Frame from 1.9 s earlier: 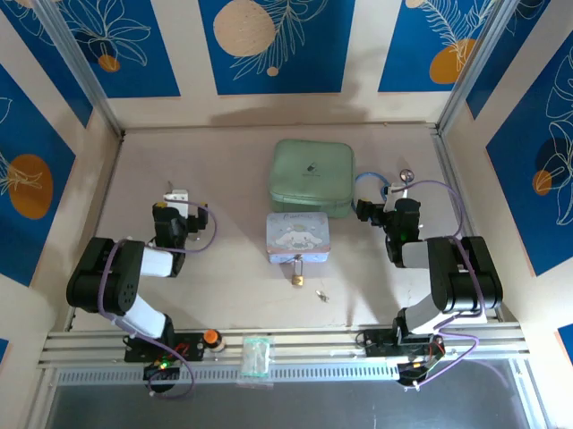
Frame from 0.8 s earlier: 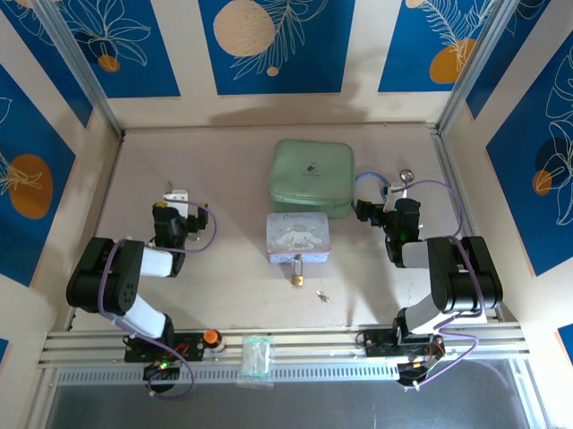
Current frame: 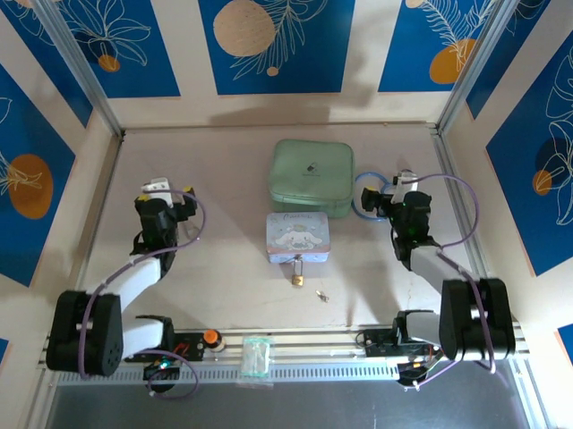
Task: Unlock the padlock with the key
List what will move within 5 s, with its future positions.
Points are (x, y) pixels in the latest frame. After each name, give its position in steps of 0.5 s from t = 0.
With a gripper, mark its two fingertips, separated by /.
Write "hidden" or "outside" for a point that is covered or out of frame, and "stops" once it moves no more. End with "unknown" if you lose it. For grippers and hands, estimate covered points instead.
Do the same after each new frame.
small silver key: (322, 296) (322, 296) (322, 296) hidden hidden hidden hidden hidden (311, 284) (303, 283) (297, 285)
robot's left gripper: (150, 196)/(183, 190) (174, 209)/(196, 195) (230, 242)/(253, 231) (249, 266)/(273, 256) (251, 268)/(275, 257) (249, 271)/(273, 260) (249, 272)/(273, 260) (259, 266)/(277, 259) (282, 266)/(296, 264) (290, 278)/(298, 273) (293, 277)/(294, 277)
robot's right gripper: (371, 188)/(402, 190) (367, 202)/(394, 213) (329, 257)/(354, 259) (322, 294)/(339, 291) (317, 301)/(332, 298) (319, 298)/(330, 295) (324, 297)/(327, 296) (321, 294)/(321, 294) (315, 287)/(315, 287) (306, 280)/(306, 280) (302, 280)/(302, 280)

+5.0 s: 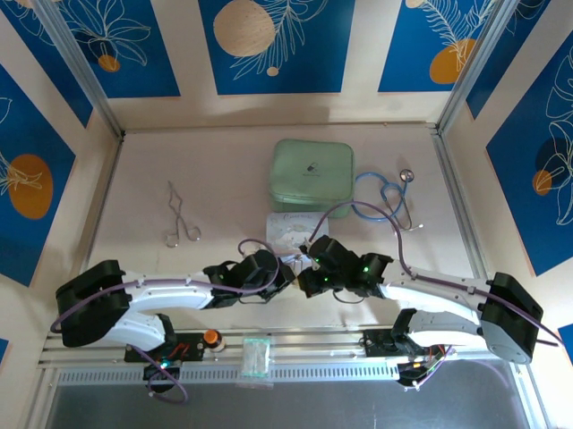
small silver key: (297, 285) hidden (293, 258) (293, 259) (294, 261) (306, 261) (320, 264) (323, 268) (323, 275) (323, 283) (322, 281)
robot's left gripper: (293, 277)/(294, 277) (288, 269)/(288, 269) (289, 251)/(289, 251) (290, 252)/(290, 252) (287, 250)/(291, 252) (271, 252)/(293, 252) (283, 269)/(301, 270) (294, 272)/(306, 273) (303, 277)/(307, 277) (309, 269)/(311, 268) (310, 264)/(311, 262)
robot's right gripper: (301, 280)/(302, 280) (292, 272)/(312, 270) (295, 257)/(300, 257) (294, 260)/(294, 260) (295, 260)/(295, 260) (311, 259)/(311, 259) (324, 263)/(325, 263) (328, 269)/(329, 269) (330, 275)/(330, 275) (328, 285)/(328, 285) (326, 282)/(326, 282)

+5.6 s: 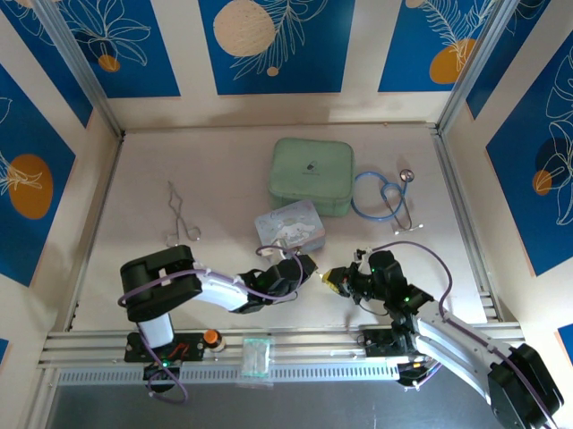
robot's left gripper: (310, 263)/(312, 261) (311, 262)/(312, 261) (309, 262)/(311, 260) (309, 262)/(310, 260) (308, 261)/(309, 260) (308, 262)/(310, 260) (310, 264)/(312, 262) (314, 266)/(317, 262) (301, 281)/(314, 264) (301, 287)/(307, 276) (301, 277)/(305, 268)
robot's right gripper: (325, 276)/(325, 277) (325, 274)/(325, 274) (323, 272)/(323, 272) (321, 273)/(321, 274) (320, 272)/(320, 272) (322, 267)/(322, 268) (319, 269)/(319, 269) (325, 270)/(325, 270) (330, 272)/(330, 272) (321, 265)/(321, 265) (317, 266)/(318, 266)

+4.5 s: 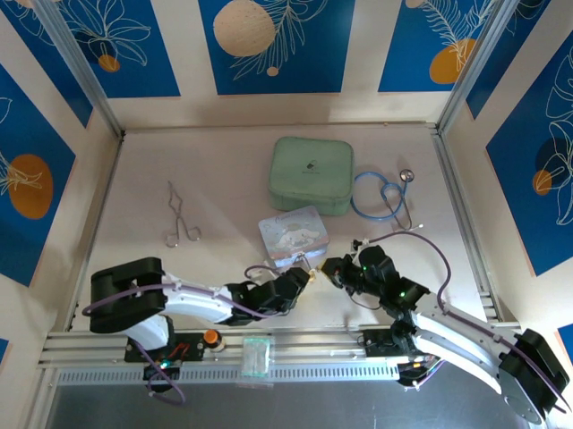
small silver key: (319, 270) (314, 271) (314, 270) (310, 270) (319, 244) (299, 259) (293, 261) (294, 259) (296, 258) (302, 255) (324, 253)
robot's left gripper: (301, 287)/(307, 276) (301, 277)/(305, 268) (303, 271)/(304, 267) (300, 269)/(300, 269) (289, 246)/(290, 246) (288, 260)/(288, 260) (291, 258)/(291, 258) (291, 253)/(291, 253) (292, 252)/(292, 252) (273, 240)/(290, 246) (278, 269)/(300, 271)
robot's right gripper: (321, 265)/(321, 265) (317, 266)/(317, 267) (314, 266)/(314, 266) (310, 262)/(316, 270) (320, 244)/(327, 247) (302, 262)/(304, 257) (294, 261)/(295, 258) (295, 262)/(296, 260) (298, 260)/(298, 259) (305, 254)/(305, 254) (328, 255)/(328, 255)

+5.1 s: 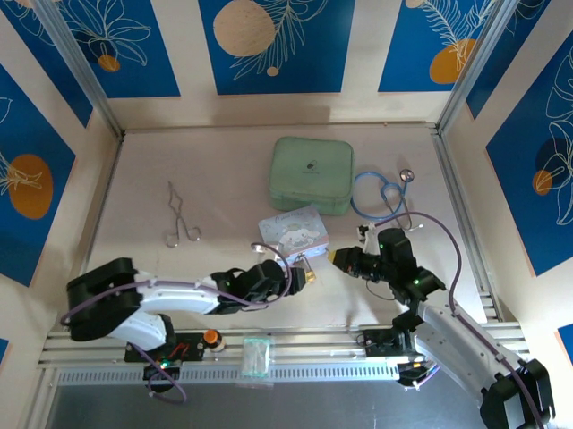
small silver key: (329, 253) (338, 264) (340, 268) (334, 274) (323, 284) (316, 275) (315, 273) (312, 267) (309, 265) stops
lavender cartoon tin box: (294, 237) (294, 237) (294, 237) (294, 237) (293, 238) (288, 233) (287, 235) (284, 230) stops
robot's left gripper: (279, 272)/(301, 273) (297, 271)/(316, 268) (301, 270)/(309, 268) (307, 270)/(310, 269) (305, 268)/(307, 267) (305, 264)/(306, 262) (302, 264)/(303, 262) (296, 257)/(298, 255) (295, 256)/(296, 253) (293, 253)/(295, 250) (293, 251)/(295, 248)
robot's right gripper: (331, 257)/(331, 257) (341, 268)/(341, 269) (344, 273)/(344, 273) (336, 278)/(336, 279) (327, 288)/(327, 288) (319, 279)/(319, 279) (318, 275)/(318, 275) (314, 270)/(314, 270) (310, 266)/(310, 266) stops

